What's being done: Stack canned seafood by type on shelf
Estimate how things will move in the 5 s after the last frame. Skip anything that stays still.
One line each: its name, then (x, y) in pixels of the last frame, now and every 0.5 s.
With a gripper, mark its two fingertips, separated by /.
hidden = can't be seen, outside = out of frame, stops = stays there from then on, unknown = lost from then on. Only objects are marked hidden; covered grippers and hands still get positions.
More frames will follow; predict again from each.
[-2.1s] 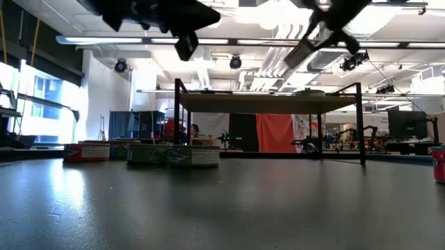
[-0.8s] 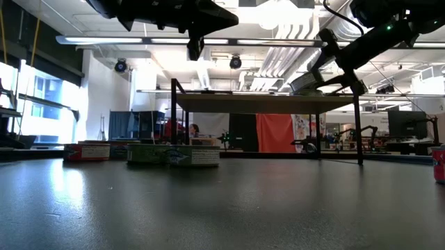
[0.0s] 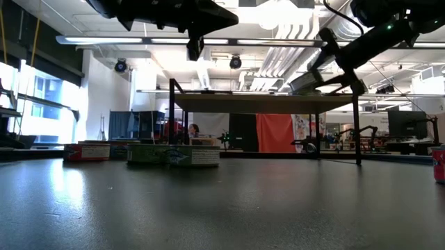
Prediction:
green tuna can: (149, 154) (149, 154) (149, 154) (149, 154) (149, 154) (149, 154) (149, 154) (151, 154) (134, 158) (257, 164) (310, 165)
left gripper: (238, 19)/(235, 24) (238, 19)/(235, 24) (238, 18)/(235, 23) outside outside (129, 68)/(122, 70) (148, 117)/(144, 117) (152, 144)/(147, 144) (134, 143)/(129, 143) (258, 142)/(251, 142) (244, 86)/(239, 89)
right gripper: (309, 72)/(315, 87) (318, 76)/(325, 92) (312, 74)/(324, 85) (311, 34)/(322, 49) (261, 9)/(269, 30) (255, 0)/(259, 8) outside outside outside outside outside

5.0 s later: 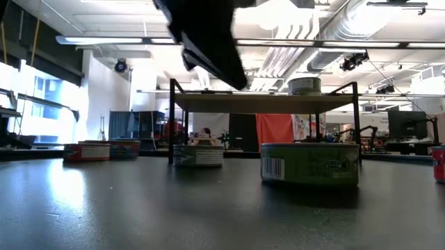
green tuna can: (310, 165) (307, 165) (301, 165) (288, 162) (272, 164) (259, 155) (241, 141) (235, 139) (233, 138) (233, 138) (222, 129)
left gripper: (244, 86)/(239, 89) (244, 93)/(238, 97) (265, 132)/(261, 135) (257, 144)/(252, 145) (239, 142)/(235, 144) (225, 142)/(220, 144) (193, 140)/(188, 143) (160, 139)/(155, 141) (133, 113)/(128, 116) (125, 72)/(120, 76) (127, 46)/(122, 50)
right gripper: outside (340, 69)/(345, 71) (353, 160)/(360, 163) (339, 162)/(346, 165) (317, 156)/(322, 159) (297, 139)/(303, 142) (276, 101)/(282, 107) (267, 65)/(271, 76) (249, 61)/(263, 65) (228, 104)/(260, 99) (221, 117)/(244, 120)

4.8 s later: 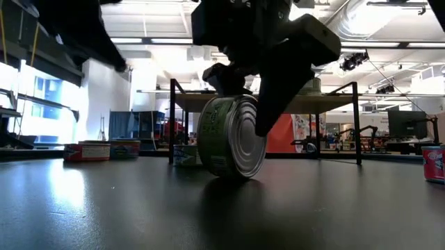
green tuna can: (232, 138) (207, 115) (232, 44) (250, 45) (234, 0) (232, 1) (230, 3) (228, 5) (226, 8) (228, 14) (257, 36)
left gripper: (126, 67)/(121, 71) (129, 15)/(124, 19) (138, 22)/(134, 26) (141, 23)/(138, 27) stops
right gripper: (226, 132)/(260, 135) (213, 94)/(220, 98) (241, 29)/(243, 27) (255, 36)/(258, 37) outside outside outside outside outside (235, 5)/(240, 3) (262, 30)/(265, 29)

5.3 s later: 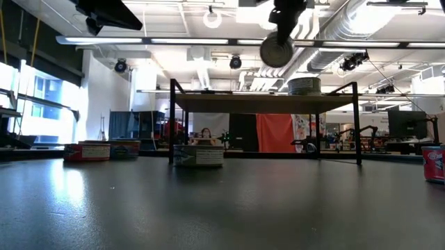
green tuna can: (277, 51) (271, 87) (266, 86) (266, 92) (266, 92) (266, 92) (270, 94) stops
right gripper: (280, 46)/(282, 46) (274, 83)/(277, 82) (269, 85)/(273, 89) (274, 78)/(278, 80) (266, 63)/(269, 64) (258, 89)/(261, 89) (264, 92)/(266, 92) (278, 76)/(281, 76) (305, 71)/(308, 71) (312, 88)/(316, 88) (309, 92)/(313, 93)

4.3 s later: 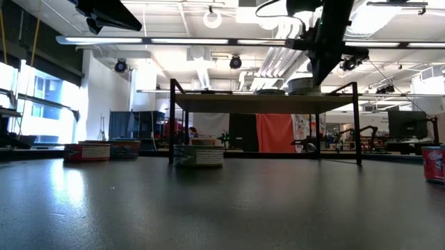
left gripper: (142, 26)/(139, 31) (142, 26)/(139, 31) (142, 26)/(139, 31) (142, 26)/(139, 31) (142, 26)/(139, 31) (142, 26)/(139, 31) (142, 26)/(139, 30) (147, 45)/(144, 49) (197, 118)/(193, 122) (197, 144)/(193, 145) (215, 141)/(210, 144)
right gripper: (313, 87)/(316, 87) (310, 91)/(314, 91) (308, 94)/(312, 95) (298, 94)/(302, 95) (279, 94)/(283, 95) (269, 94)/(273, 94) (285, 40)/(288, 43) (240, 47)/(243, 50) (242, 112)/(245, 115) (282, 44)/(286, 47) (295, 44)/(299, 47)

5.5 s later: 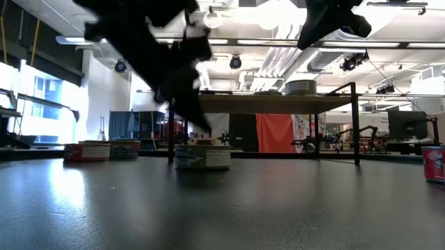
green tuna can: (202, 158) (211, 159) (220, 160) (218, 160) (213, 160) (214, 160) (214, 156) (213, 148) (220, 157) (222, 151) (220, 136)
left gripper: (211, 131)/(207, 133) (224, 139)/(219, 142) (223, 125)/(218, 128) (180, 121)/(175, 124) (168, 155)/(163, 158) (169, 164)/(164, 169) (179, 169)/(174, 174) (179, 169)/(174, 173) (178, 165)/(173, 170) (187, 161)/(182, 166) (202, 157)/(197, 160)
right gripper: (298, 47)/(302, 49) (299, 47)/(303, 51) (295, 66)/(300, 69) (273, 140)/(278, 143) (255, 153)/(261, 157) (259, 159)/(264, 163) (246, 151)/(251, 154) (236, 120)/(241, 122) (256, 144)/(261, 147) (248, 133)/(253, 136) (223, 97)/(227, 100)

